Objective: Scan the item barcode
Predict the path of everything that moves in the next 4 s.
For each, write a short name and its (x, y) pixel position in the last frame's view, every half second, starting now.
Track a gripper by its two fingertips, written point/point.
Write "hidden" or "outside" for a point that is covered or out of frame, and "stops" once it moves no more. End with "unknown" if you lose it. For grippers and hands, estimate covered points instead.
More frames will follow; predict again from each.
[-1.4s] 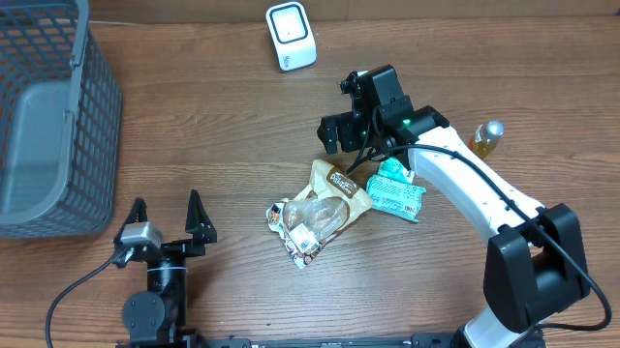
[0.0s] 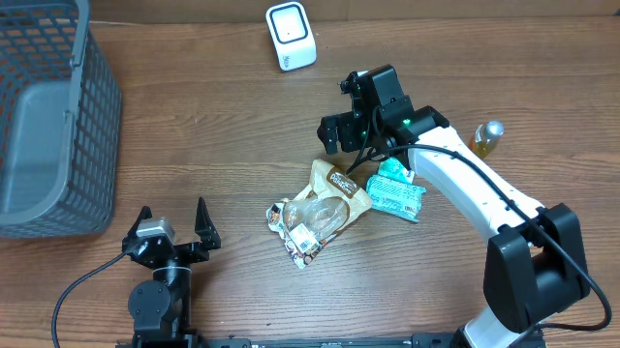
robot's right gripper: (327, 135)/(368, 124) (327, 135)/(368, 124) (350, 106)/(403, 91) (443, 157)/(506, 152) (442, 207)/(497, 202) (455, 202)/(520, 185) (426, 197)/(475, 188) (427, 199)/(474, 193) (427, 199)/(474, 193)

